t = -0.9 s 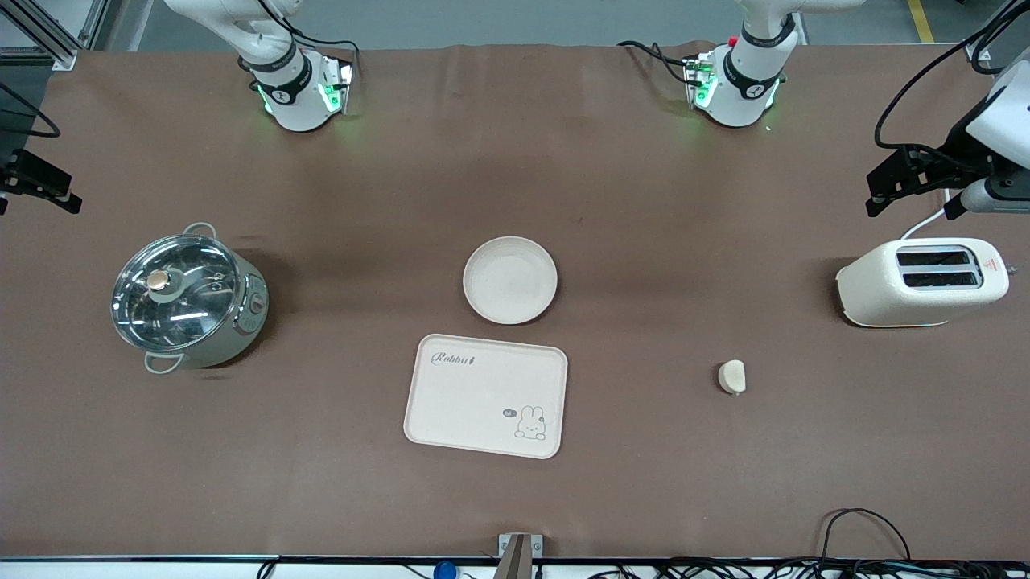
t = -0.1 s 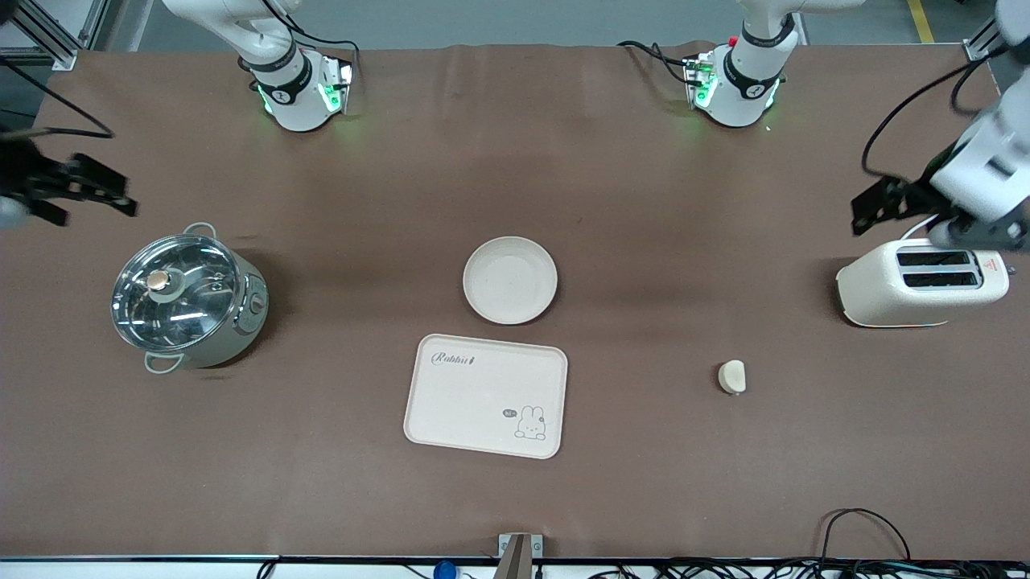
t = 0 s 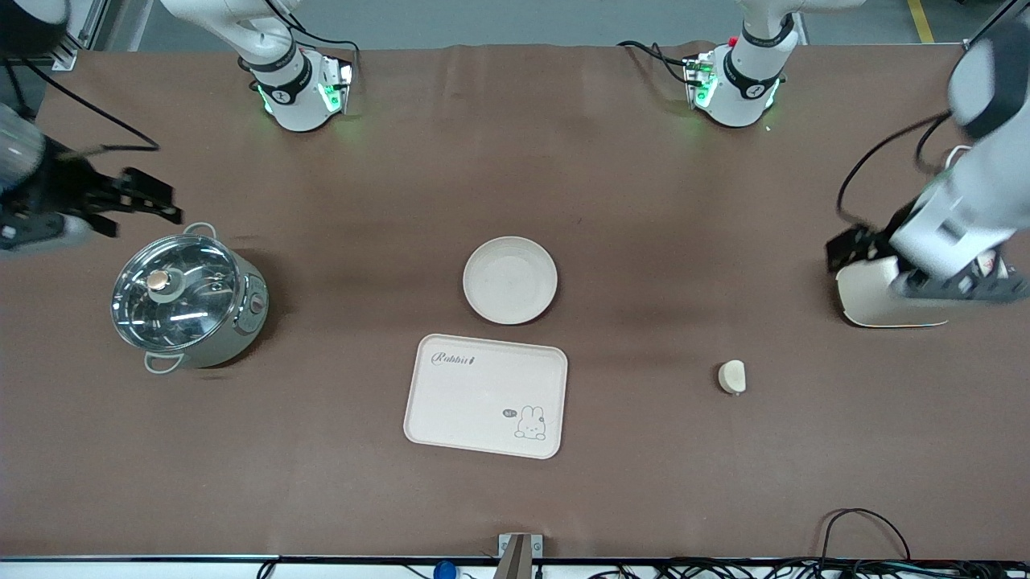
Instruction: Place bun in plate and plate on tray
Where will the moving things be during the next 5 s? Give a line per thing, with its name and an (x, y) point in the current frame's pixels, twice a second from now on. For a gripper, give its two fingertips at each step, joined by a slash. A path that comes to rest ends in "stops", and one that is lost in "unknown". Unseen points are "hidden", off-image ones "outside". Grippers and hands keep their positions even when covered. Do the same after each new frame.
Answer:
small white bun: (732, 376) (732, 376) (732, 376) (711, 376) hidden hidden hidden (494, 281) (504, 301) (490, 346) (472, 389)
round cream plate: (510, 280) (510, 280) (510, 280) (510, 280) (510, 280) (511, 281) (512, 283) (513, 284) (513, 303) (499, 348) (482, 393)
robot's left gripper: (832, 266)/(895, 269) (731, 368)/(777, 369) (709, 369)/(741, 369) (716, 372)/(720, 372) (600, 320)/(604, 320) (516, 264)/(522, 262) (502, 275)/(537, 268) (615, 321)/(665, 325) (776, 321)/(837, 326) (870, 227)/(943, 230) (828, 196)/(899, 200)
robot's right gripper: (120, 230)/(178, 219) (259, 259)/(308, 253) (333, 258)/(376, 254) (396, 247)/(436, 246) (421, 260)/(458, 262) (438, 271)/(473, 273) (455, 278)/(481, 280) (472, 282)/(473, 282) (471, 296)/(472, 296) (461, 342)/(462, 342) (437, 382)/(438, 382)

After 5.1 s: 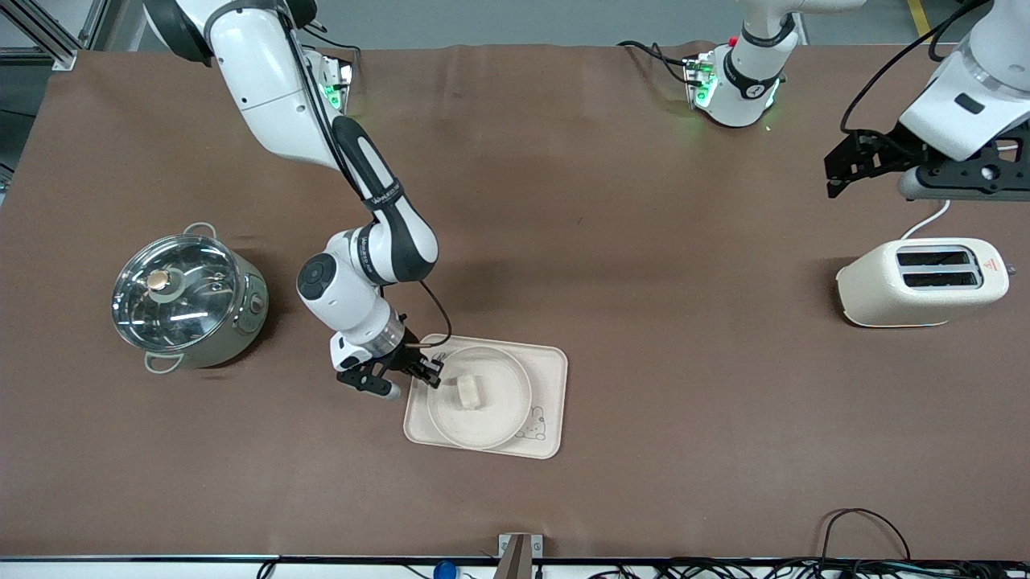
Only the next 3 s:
robot's right gripper: (435, 384)/(436, 384) (440, 382)/(442, 383) (433, 381)/(450, 386) (416, 362)/(451, 372) (286, 331)/(332, 339) (163, 269)/(219, 276) (60, 242)/(121, 244)

